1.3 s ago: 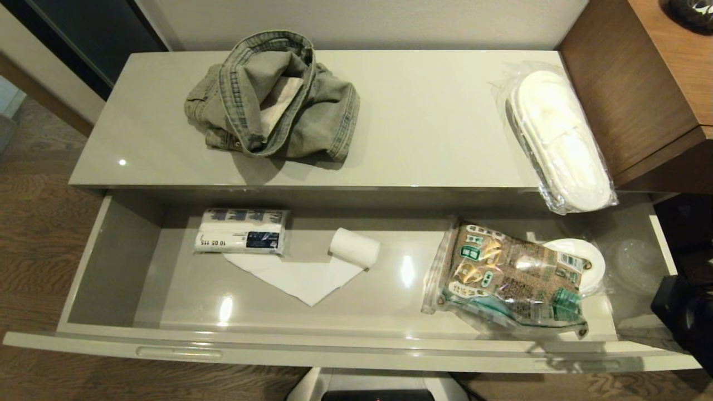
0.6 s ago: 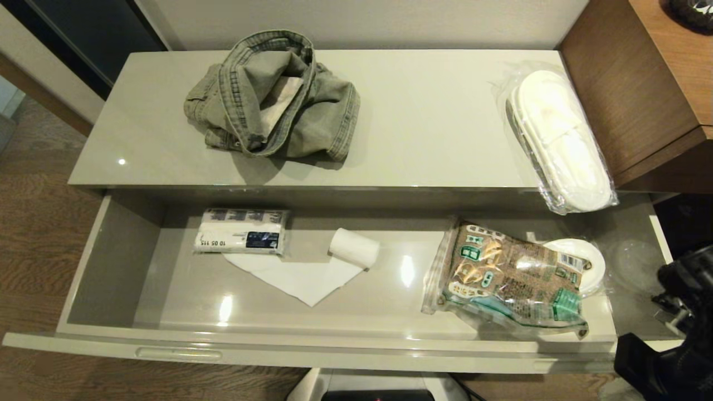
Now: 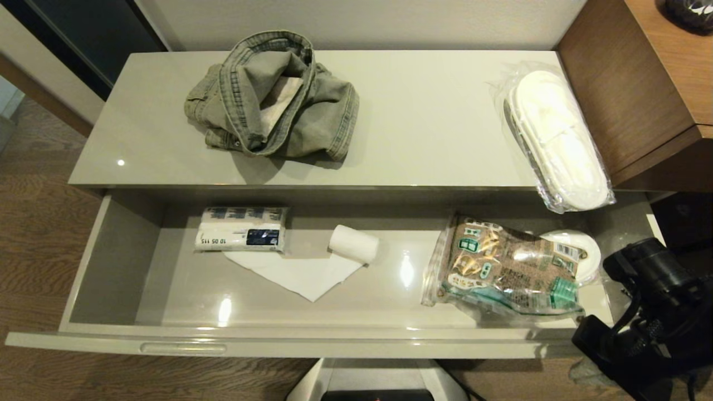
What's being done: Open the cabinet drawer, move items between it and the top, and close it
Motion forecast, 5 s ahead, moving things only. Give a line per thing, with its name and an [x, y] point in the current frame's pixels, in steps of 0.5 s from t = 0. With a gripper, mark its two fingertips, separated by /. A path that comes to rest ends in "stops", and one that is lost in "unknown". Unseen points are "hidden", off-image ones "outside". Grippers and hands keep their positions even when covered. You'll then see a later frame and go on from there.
glossy beige cabinet drawer: [359, 276] [365, 242] [371, 227] [374, 224] [374, 224] [374, 224] [375, 222] stops
right gripper: [572, 378]/[570, 370] [578, 308]/[578, 301] [586, 288]/[586, 282] [593, 285]/[593, 278] [592, 272]/[592, 266] [570, 249]/[570, 242] [551, 226]/[551, 219] [543, 210]/[543, 205] [548, 224]/[548, 218] [629, 322]/[631, 314] outside

